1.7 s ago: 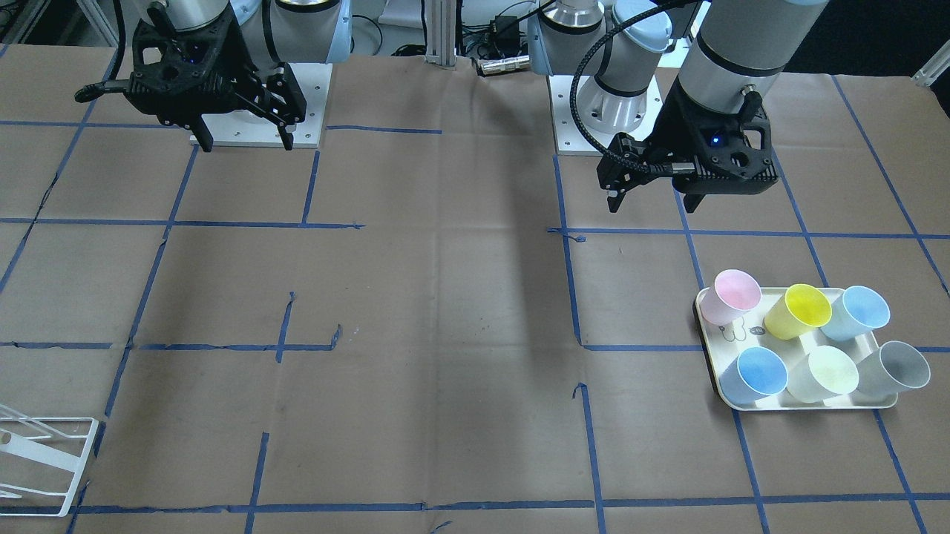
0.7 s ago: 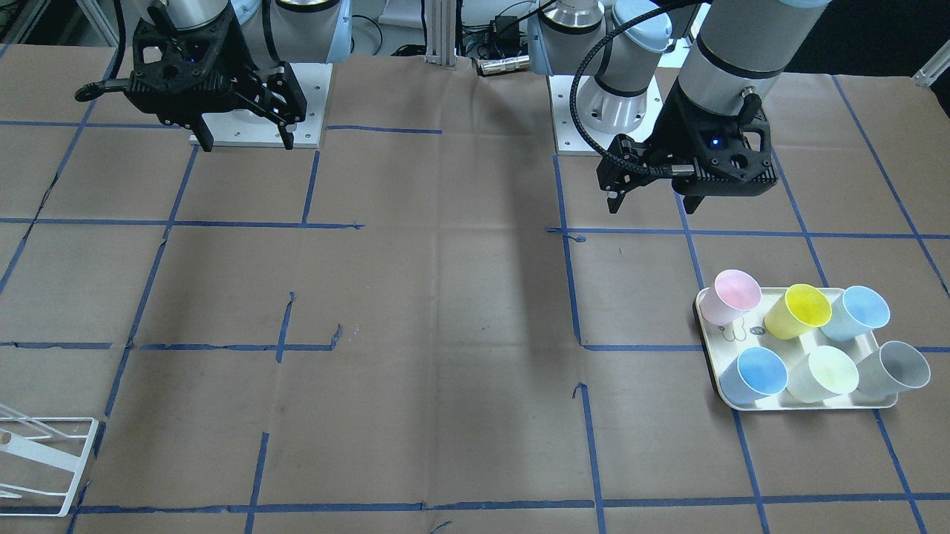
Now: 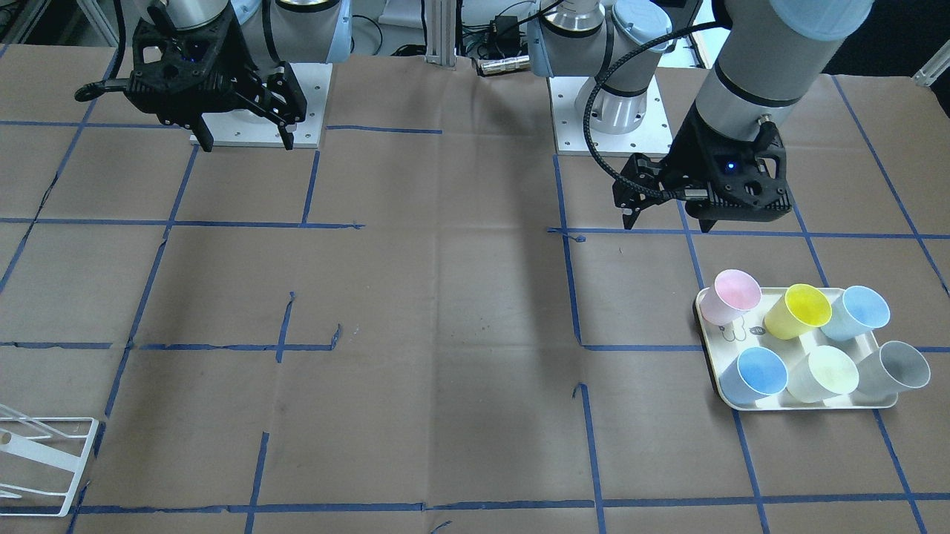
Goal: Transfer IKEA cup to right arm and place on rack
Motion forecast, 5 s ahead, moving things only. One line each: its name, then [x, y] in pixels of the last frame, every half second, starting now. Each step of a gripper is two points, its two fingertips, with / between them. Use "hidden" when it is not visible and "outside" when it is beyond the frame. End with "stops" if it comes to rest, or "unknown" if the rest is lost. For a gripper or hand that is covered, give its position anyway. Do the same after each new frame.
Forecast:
light blue cup: [753, 375] [753, 375] [753, 375] [753, 375] [753, 375] [754, 375] [755, 375] [756, 375] [763, 375] [771, 375] [772, 377]
robot's left gripper: [698, 228]/[629, 225] [769, 280]/[701, 278] [826, 326]/[760, 322] [808, 349]/[746, 345] [780, 370]/[723, 367] [765, 376]/[711, 375] [761, 376]/[711, 376] [749, 376]/[724, 376] [742, 375]/[740, 375] [764, 363]/[762, 363] [807, 341]/[805, 340]

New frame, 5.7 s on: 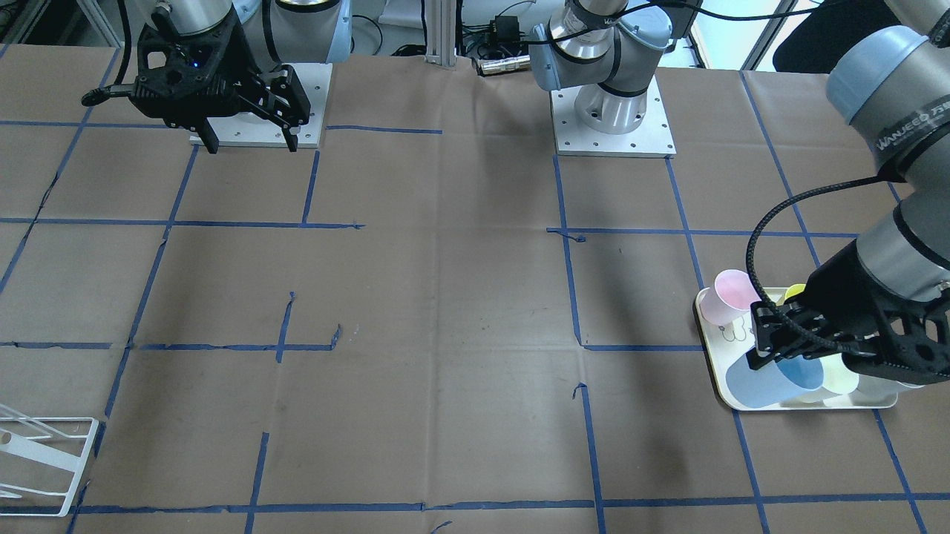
light blue cup: [772, 380] [720, 404] [662, 413] [593, 387] [525, 360] [507, 353] [488, 346] [475, 338] stops
robot's left gripper: [740, 373]/[738, 372] [695, 404]/[694, 404] [650, 391]/[648, 389] [581, 353]/[579, 351] [512, 323]/[511, 321] [506, 325]/[504, 323] [490, 323]/[489, 322] [464, 307]/[462, 305] stops
robot's right gripper: [293, 149]/[220, 151] [294, 156]/[221, 159] [315, 180]/[243, 190] [365, 184]/[297, 209] [407, 147]/[359, 190] [399, 144]/[377, 184] [388, 179]/[380, 220] [391, 254]/[390, 280] [390, 296]/[389, 309] [392, 311]/[398, 319] [406, 325]/[413, 330]

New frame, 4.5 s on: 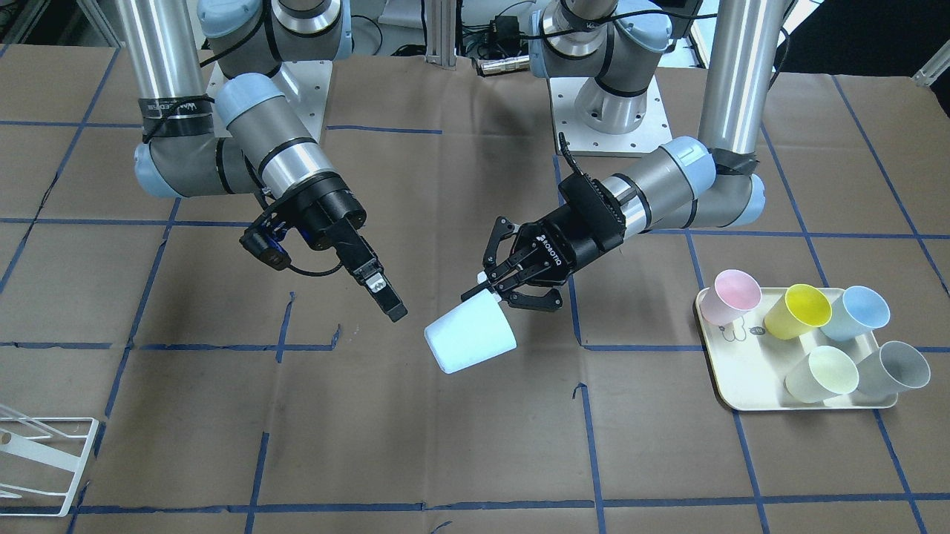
light blue cup: [471, 334] [471, 334] [470, 333] [469, 332] [468, 332] [468, 332] [467, 331] [467, 330] [463, 331] [404, 359] [347, 386]
robot's left gripper: [463, 305]/[462, 303] [463, 305]/[462, 303] [462, 304]/[461, 303] [462, 303]/[461, 302] [462, 303]/[461, 301] [461, 303]/[460, 301] [461, 302]/[460, 301] [463, 305]/[459, 299] [489, 325]/[456, 272] [555, 324]/[508, 262] [653, 332]/[597, 276]
robot's right gripper: [394, 312]/[400, 319] [408, 328]/[415, 333] [435, 339]/[438, 343] [444, 340]/[448, 343] [452, 343]/[455, 345] [467, 339]/[469, 342] [467, 342]/[469, 345] [467, 348]/[468, 350] [467, 347]/[468, 349] [460, 351]/[462, 354] [352, 399]/[347, 409]

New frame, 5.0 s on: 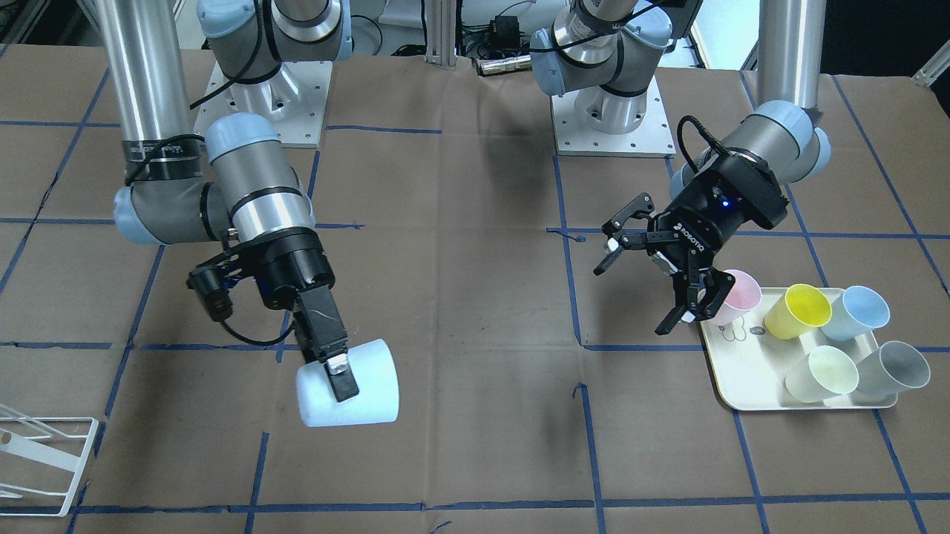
light blue cup: [347, 386] hidden hidden hidden hidden hidden hidden hidden hidden [1, 485] [1, 488]
robot's left gripper: [649, 331]/[592, 274] [715, 359]/[656, 309] [745, 398]/[681, 364] [724, 374]/[656, 364] [697, 305]/[630, 308] [708, 267]/[640, 273] [710, 256]/[640, 262] [705, 250]/[636, 255] stops
robot's right gripper: [359, 396]/[355, 406] [250, 426]/[219, 444] [87, 454]/[20, 467] outside outside outside outside outside outside outside outside

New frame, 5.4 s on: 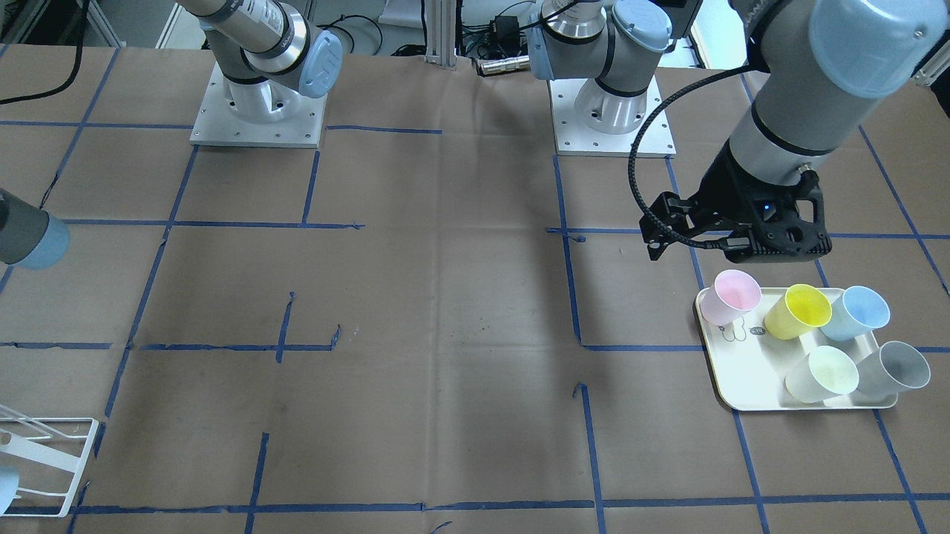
pink cup: [730, 297] [730, 297] [730, 297] [730, 297] [730, 297] [730, 297] [730, 297] [730, 297] [730, 297] [732, 299] [758, 310]
robot's left gripper: [723, 252]/[655, 255] [781, 241]/[719, 240] [807, 236]/[748, 234] [791, 258]/[735, 256] [766, 274]/[713, 272] [756, 279]/[705, 277] [741, 289]/[694, 287] [731, 293]/[686, 290] [724, 294]/[691, 292] [717, 294]/[715, 293] [753, 287]/[751, 287]
robot's right gripper: outside outside [224, 404]/[132, 455] [332, 368]/[281, 416] [372, 349]/[338, 390] [374, 346]/[351, 381] [370, 339]/[355, 374] stops

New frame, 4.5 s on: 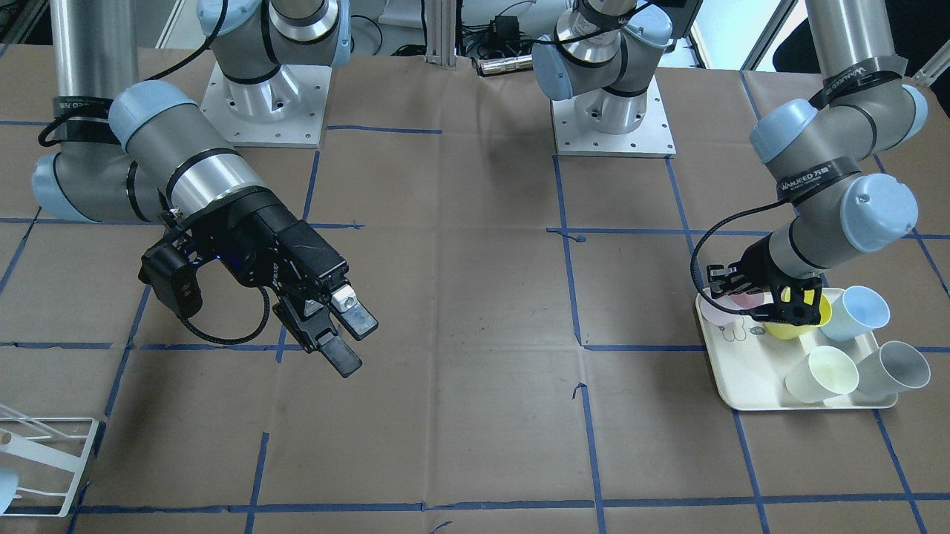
pink cup: [732, 300] [760, 311] [789, 322] [817, 334] [792, 353] [759, 374] [727, 394] [666, 391] [597, 381] [540, 366] [502, 356]
robot's left gripper: [720, 293]/[718, 293] [757, 286]/[755, 286] [800, 286]/[797, 286] [802, 309]/[800, 308] [775, 346]/[773, 345] [751, 369]/[748, 368] [711, 376]/[709, 374] [639, 353]/[637, 351] [584, 349]/[582, 347] [537, 334]/[535, 332] [484, 326]/[482, 323]
robot's right gripper: [369, 335]/[356, 370] [368, 335]/[356, 370] [364, 328]/[355, 366] [358, 322]/[357, 364] [364, 315]/[368, 354] [387, 312]/[387, 348] [387, 312]/[387, 348] [385, 314]/[385, 349] [384, 318]/[384, 352] [389, 322]/[389, 349] [407, 322]/[403, 347]

